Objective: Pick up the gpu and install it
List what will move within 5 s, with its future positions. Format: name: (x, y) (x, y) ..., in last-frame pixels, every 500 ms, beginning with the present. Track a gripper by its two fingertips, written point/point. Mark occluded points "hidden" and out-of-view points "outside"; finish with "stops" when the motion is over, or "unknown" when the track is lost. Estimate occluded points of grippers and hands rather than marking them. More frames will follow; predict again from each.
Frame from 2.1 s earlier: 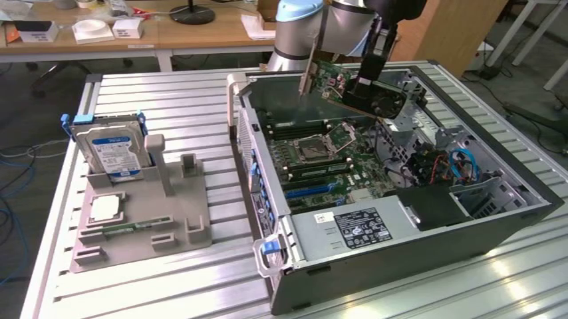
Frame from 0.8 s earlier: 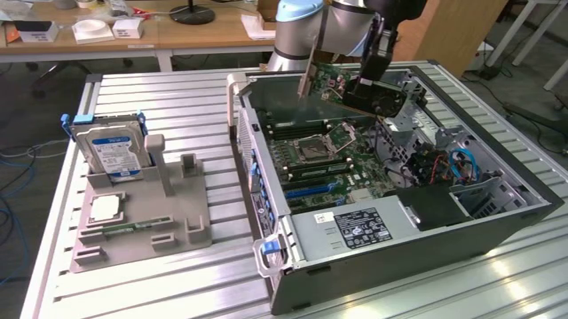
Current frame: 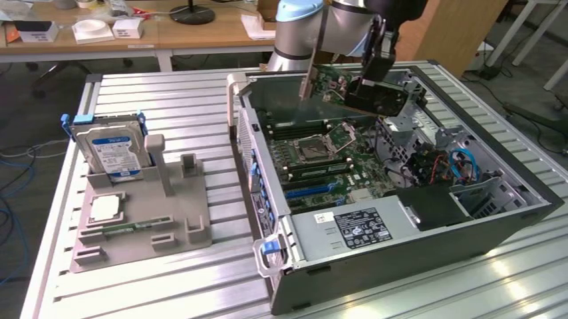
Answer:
graphics card: (353, 91) (354, 92) (355, 93) (355, 95) (354, 96) (354, 96) (353, 96) (353, 97) (351, 98) (348, 102) (345, 106)
gripper: (361, 91)/(361, 97) (365, 92)/(365, 97) (365, 93)/(365, 99) (364, 95)/(364, 101) (363, 95)/(364, 102) (362, 96)/(362, 102) (361, 96)/(362, 102) (361, 97)/(362, 103) (360, 98)/(361, 104) (357, 101)/(358, 108) (353, 105)/(355, 112)

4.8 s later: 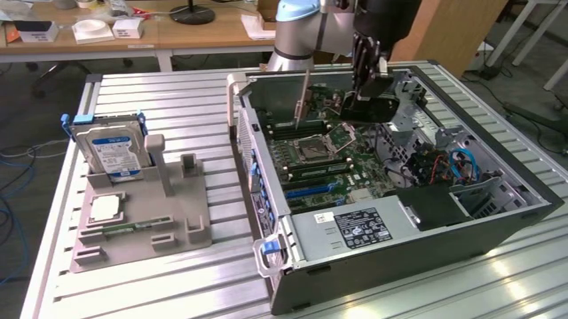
graphics card: (346, 105) (343, 109) (341, 112) (339, 115) (338, 117) (336, 119) (334, 122) (332, 126) (330, 128) stops
gripper: (355, 104)/(356, 110) (352, 107)/(354, 114) (349, 110)/(352, 117) (348, 112)/(351, 118) (346, 115)/(349, 121) (344, 118)/(348, 124) (339, 120)/(344, 127) (337, 123)/(341, 130) (335, 127)/(339, 134) stops

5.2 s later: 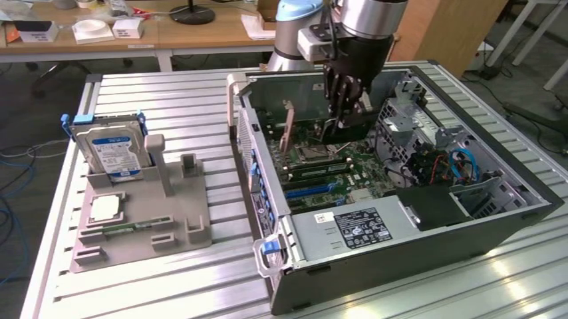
graphics card: (328, 132) (326, 135) (325, 137) (325, 140) (324, 142) (322, 144) (321, 145) (320, 146) stops
gripper: (332, 129)/(336, 136) (332, 132)/(335, 138) (331, 135)/(335, 142) (331, 139)/(335, 145) (329, 141)/(332, 147) (327, 142)/(330, 149) (327, 142)/(330, 149) stops

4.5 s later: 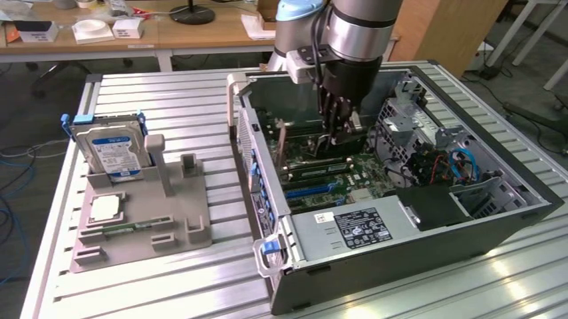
graphics card: (320, 148) (320, 150) (319, 152) (318, 154) (318, 155) (318, 156) (318, 158) (318, 159) stops
gripper: (327, 145)/(331, 151) (326, 147)/(330, 154) (325, 149)/(329, 156) (325, 151)/(328, 158) (324, 153)/(328, 160) (324, 155)/(328, 161) (324, 156)/(327, 163) (324, 158)/(327, 165) (323, 159)/(327, 166) stops

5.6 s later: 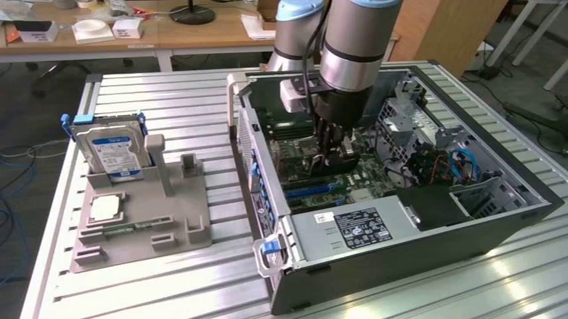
graphics card: (315, 164) (314, 166) (313, 167) (312, 169) (312, 171) (311, 173) stops
gripper: (321, 164)/(325, 171) (320, 165)/(324, 172) (319, 167)/(323, 174) (318, 169)/(322, 176) (318, 170)/(321, 177) (317, 172)/(320, 179) stops

